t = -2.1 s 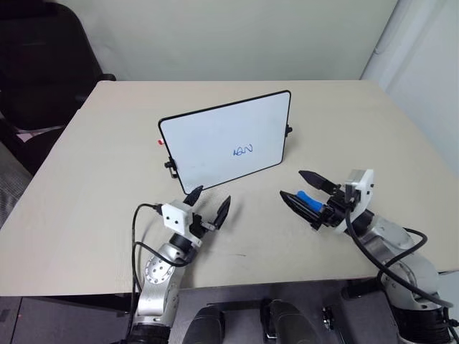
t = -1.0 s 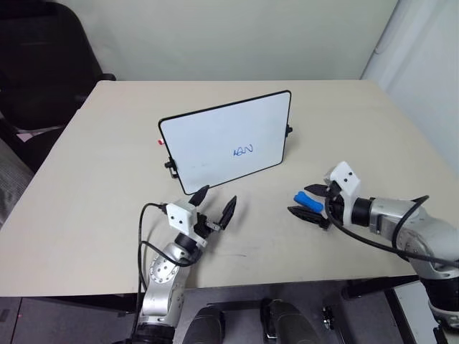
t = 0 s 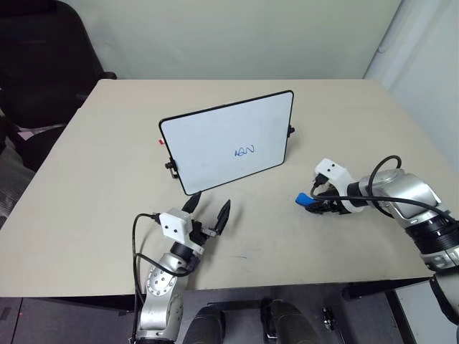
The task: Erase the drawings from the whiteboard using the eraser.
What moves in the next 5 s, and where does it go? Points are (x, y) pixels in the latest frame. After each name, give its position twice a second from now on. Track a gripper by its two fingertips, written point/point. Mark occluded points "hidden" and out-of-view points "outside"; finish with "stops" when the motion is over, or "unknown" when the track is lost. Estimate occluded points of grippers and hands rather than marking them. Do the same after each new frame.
blue eraser: (309, 203) (288, 197) (267, 175) (253, 163) (240, 155) (238, 152) (236, 149) (245, 150) (230, 154) (221, 157) (243, 150)
left gripper: (202, 191)/(229, 199) (196, 185)/(227, 196) (195, 183)/(226, 194) (195, 181)/(226, 192) (195, 181)/(225, 191) (194, 182)/(224, 192) (193, 183)/(223, 193) (193, 183)/(223, 192) (195, 182)/(224, 192) stops
right gripper: (305, 208)/(314, 196) (283, 201)/(292, 193) (262, 179)/(271, 173) (249, 168)/(257, 160) (235, 159)/(244, 151) (234, 156)/(242, 148) (232, 153)/(240, 145) (242, 153)/(249, 145) (227, 158)/(235, 150) (219, 162)/(226, 153) (240, 154)/(248, 146)

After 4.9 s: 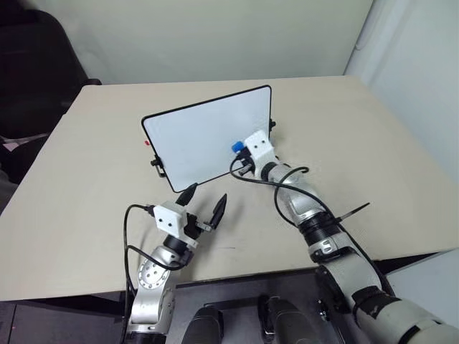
blue eraser: (241, 150) (250, 146) (219, 153) (223, 151) (226, 149) (229, 148) (262, 147) (270, 160) (244, 158) (240, 159) (235, 160)
right gripper: (238, 155)/(246, 147) (247, 151)/(255, 143) (218, 159)/(225, 150) (221, 156)/(229, 148) (223, 154)/(231, 146) (226, 153)/(234, 144) (258, 151)/(266, 143) (267, 165)/(275, 156) (241, 162)/(249, 153) (237, 164)/(243, 154) (232, 165)/(238, 155)

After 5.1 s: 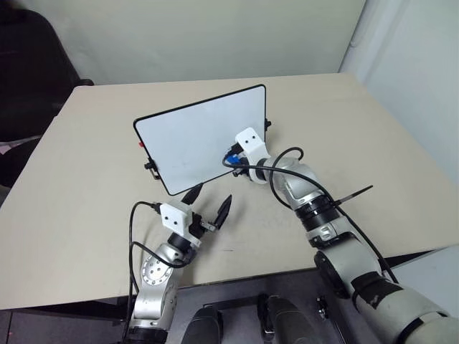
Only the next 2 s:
blue eraser: (235, 161) (244, 144) (272, 153) (291, 184) (304, 204)
right gripper: (232, 166)/(237, 156) (240, 150)/(247, 140) (268, 157)/(276, 148) (278, 176)/(291, 165) (279, 182)/(297, 169)

